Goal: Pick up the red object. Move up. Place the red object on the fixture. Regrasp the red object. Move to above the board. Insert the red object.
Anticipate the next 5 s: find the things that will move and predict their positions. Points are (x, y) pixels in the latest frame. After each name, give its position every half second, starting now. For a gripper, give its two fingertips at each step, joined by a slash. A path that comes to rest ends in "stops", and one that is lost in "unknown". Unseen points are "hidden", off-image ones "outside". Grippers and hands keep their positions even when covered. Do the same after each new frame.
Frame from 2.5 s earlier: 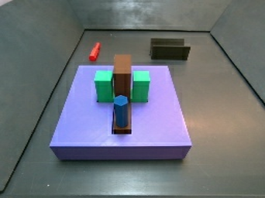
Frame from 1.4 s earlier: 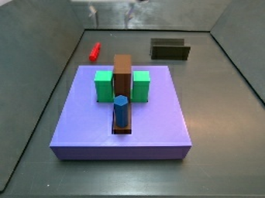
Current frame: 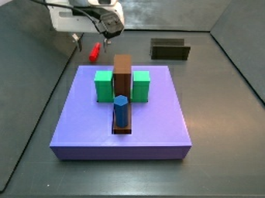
red peg: (95, 52) (95, 52) (94, 52) (94, 53) (94, 53) (95, 49) (92, 38) (101, 35) (113, 33) (123, 32) (133, 30)
gripper: (105, 52)/(81, 51) (105, 57)/(81, 56) (98, 57)/(88, 57) (99, 57)/(88, 57) (99, 57)/(88, 57) (99, 57)/(88, 57) (96, 43)/(84, 43) (107, 39)/(95, 39) (118, 37)/(106, 38) (129, 36)/(117, 36) (138, 34)/(126, 34)

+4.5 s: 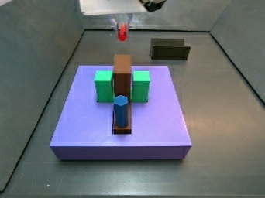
red peg: (123, 32) (133, 30) (143, 29) (152, 28) (163, 29) (166, 39) (168, 42) stops
gripper: (129, 36)/(117, 36) (138, 34)/(126, 34) (149, 29)/(136, 29) (158, 28)/(145, 27) (171, 29)/(158, 30) (173, 40)/(161, 41) (174, 41)/(162, 42) (185, 35)/(158, 38) (197, 28)/(168, 31) (218, 18)/(186, 20) (214, 17)/(183, 19)

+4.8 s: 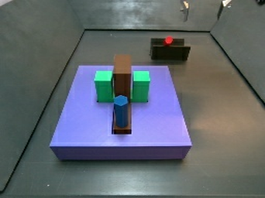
red peg: (168, 42) (168, 42) (168, 42) (168, 42) (168, 42) (168, 42) hidden hidden hidden (167, 41) (169, 35)
gripper: (219, 17)/(187, 19) (205, 18)/(175, 19) (187, 14)/(158, 16) (183, 19)/(154, 22) (186, 33)/(159, 34) (185, 42)/(159, 41) (183, 43)/(158, 42) (175, 43)/(163, 43) (175, 43)/(163, 43) (174, 41)/(163, 41) (175, 37)/(163, 37)

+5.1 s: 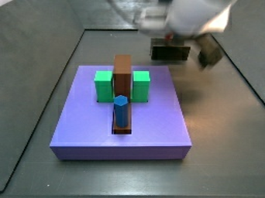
red peg: (169, 34) hidden hidden hidden hidden hidden hidden (141, 12) (133, 28) (125, 44) (123, 52)
gripper: (177, 32)/(165, 32) outside outside outside outside outside outside (154, 6)/(134, 5) (142, 32)/(125, 30) (131, 46)/(114, 44) (133, 53)/(116, 51)

